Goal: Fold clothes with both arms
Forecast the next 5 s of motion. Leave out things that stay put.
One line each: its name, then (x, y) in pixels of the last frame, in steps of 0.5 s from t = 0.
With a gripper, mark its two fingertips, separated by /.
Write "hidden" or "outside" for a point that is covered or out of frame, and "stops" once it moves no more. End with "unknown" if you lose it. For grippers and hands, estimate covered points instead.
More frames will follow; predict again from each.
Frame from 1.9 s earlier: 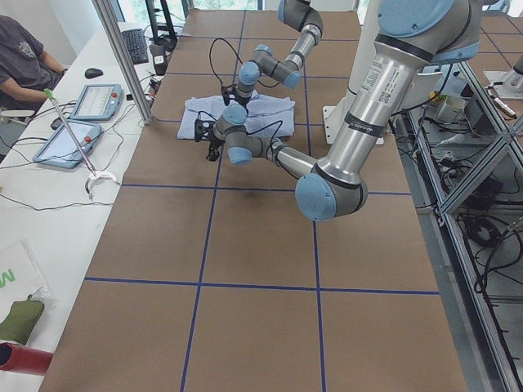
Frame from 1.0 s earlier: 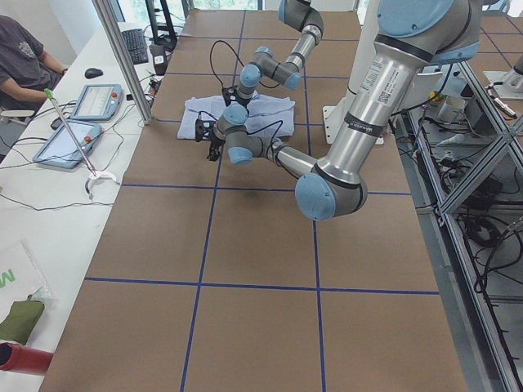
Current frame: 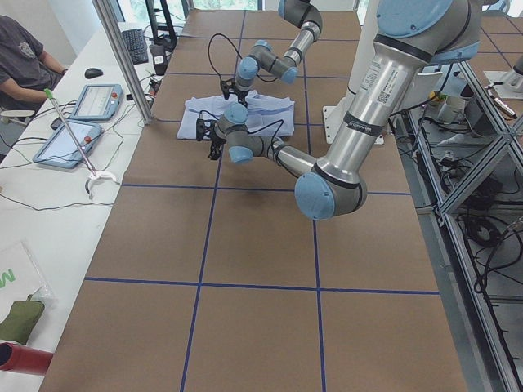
robot's left gripper: (210, 157)/(210, 138) (211, 155)/(211, 137) (211, 154)/(211, 135) (212, 150)/(212, 131) (220, 144)/(220, 124) (252, 135)/(250, 116) (278, 135)/(274, 118) (289, 138)/(285, 122) (289, 139)/(284, 125) (288, 138)/(285, 130) (288, 137)/(286, 130)
robot's right gripper: (241, 109)/(236, 94) (243, 98)/(237, 83) (243, 89)/(237, 74) (240, 82)/(233, 67) (244, 80)/(237, 67) (257, 71)/(252, 61) (265, 63)/(262, 55) stops

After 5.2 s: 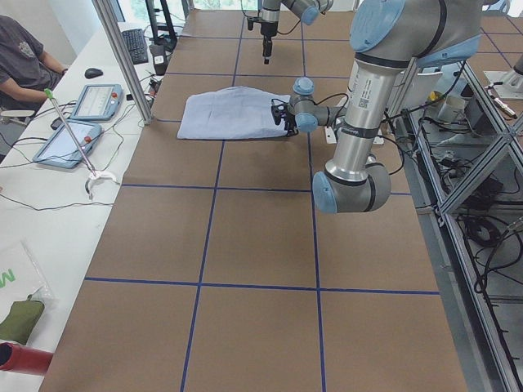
robot's right gripper: (267, 65)/(265, 58) (267, 65)/(265, 58) (267, 65)/(266, 58) (271, 72)/(272, 65) (279, 82)/(282, 74) (287, 93)/(293, 85) (289, 103)/(295, 95) stops

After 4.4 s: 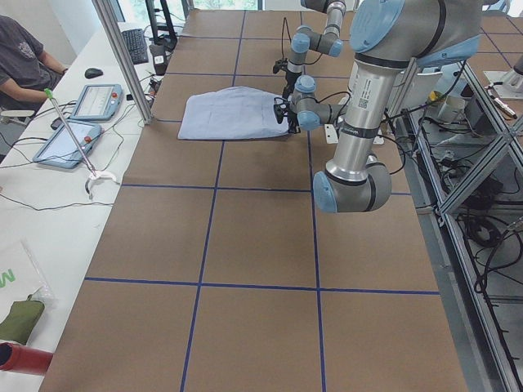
robot's left gripper: (290, 132)/(290, 132) (290, 132)/(290, 132) (290, 132)/(290, 132) (290, 132)/(290, 132) (290, 131)/(290, 131) (290, 131)/(290, 131) (290, 130)/(290, 130) (290, 130)/(290, 130) (290, 130)/(290, 130) (291, 126)/(291, 126) (296, 119)/(296, 118)
robot's right gripper: (285, 103)/(292, 94) (286, 104)/(292, 95) (286, 104)/(293, 95) (287, 105)/(293, 96) (287, 104)/(293, 96) (287, 104)/(293, 96) (288, 104)/(291, 98) (289, 102)/(290, 101) (287, 101)/(288, 101) (287, 99)/(288, 99) (297, 94)/(297, 94)

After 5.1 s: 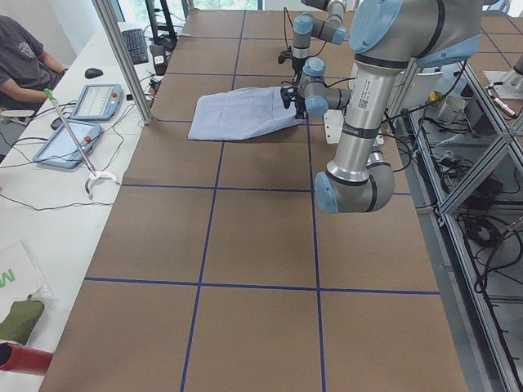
light blue shirt: (245, 114) (258, 113) (269, 113) (265, 114) (260, 114) (257, 113) stops
robot's left gripper: (298, 118)/(298, 118) (314, 113)/(314, 112) (325, 108)/(325, 107) (307, 101)/(307, 101) (276, 104)/(276, 103) (253, 112)/(253, 112) (245, 113)/(245, 113) (244, 115)/(244, 115) (242, 120)/(242, 119) (240, 120)/(240, 119) (232, 126)/(230, 111)
robot's right gripper: (299, 93)/(299, 93) (315, 84)/(315, 84) (316, 79)/(316, 79) (294, 75)/(294, 75) (275, 73)/(275, 73) (257, 75)/(257, 75) (248, 80)/(248, 80) (246, 83)/(246, 83) (242, 88)/(242, 88) (241, 89)/(242, 89) (235, 87)/(242, 82)

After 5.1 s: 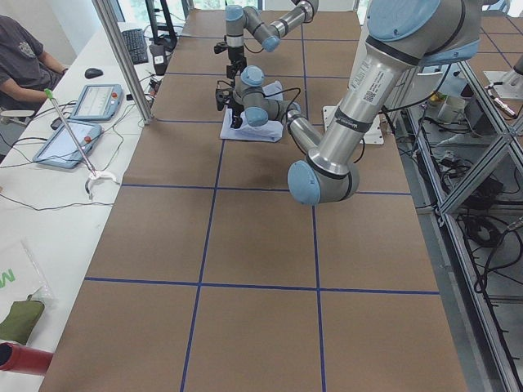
robot's left gripper: (232, 126)/(230, 111) (231, 128)/(229, 110) (229, 134)/(228, 116) (225, 137)/(224, 119) (223, 138)/(222, 119) (222, 139)/(221, 121) (216, 146)/(217, 128) (188, 167)/(197, 149) (170, 217)/(185, 196) (180, 248)/(193, 222) (186, 254)/(195, 225)
robot's right gripper: (234, 87)/(242, 81) (240, 91)/(247, 85) (252, 105)/(255, 97) (247, 119)/(248, 109) (238, 126)/(238, 114) (224, 125)/(225, 113) (210, 98)/(212, 88) (209, 55)/(209, 46) (222, 17)/(220, 10) (242, 6)/outside (249, 7)/(247, 0)

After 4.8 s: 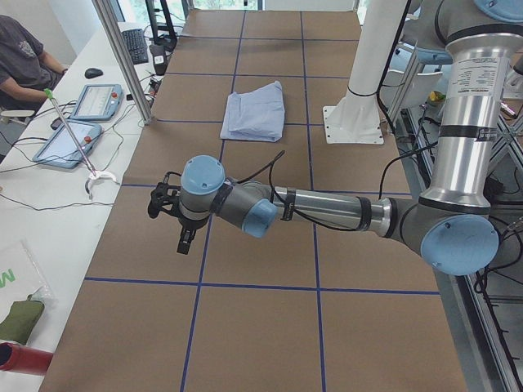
robot's left gripper: (184, 248)/(194, 220) (187, 261)/(195, 233) (188, 275)/(194, 247) (204, 277)/(210, 249) (223, 283)/(230, 254) stops
robot's right gripper: (246, 6)/outside (255, 8)/(252, 1) (257, 8)/(256, 1) (258, 9)/(257, 1) (260, 10)/(260, 3) (262, 10)/(261, 3) (264, 10)/(264, 3) stops

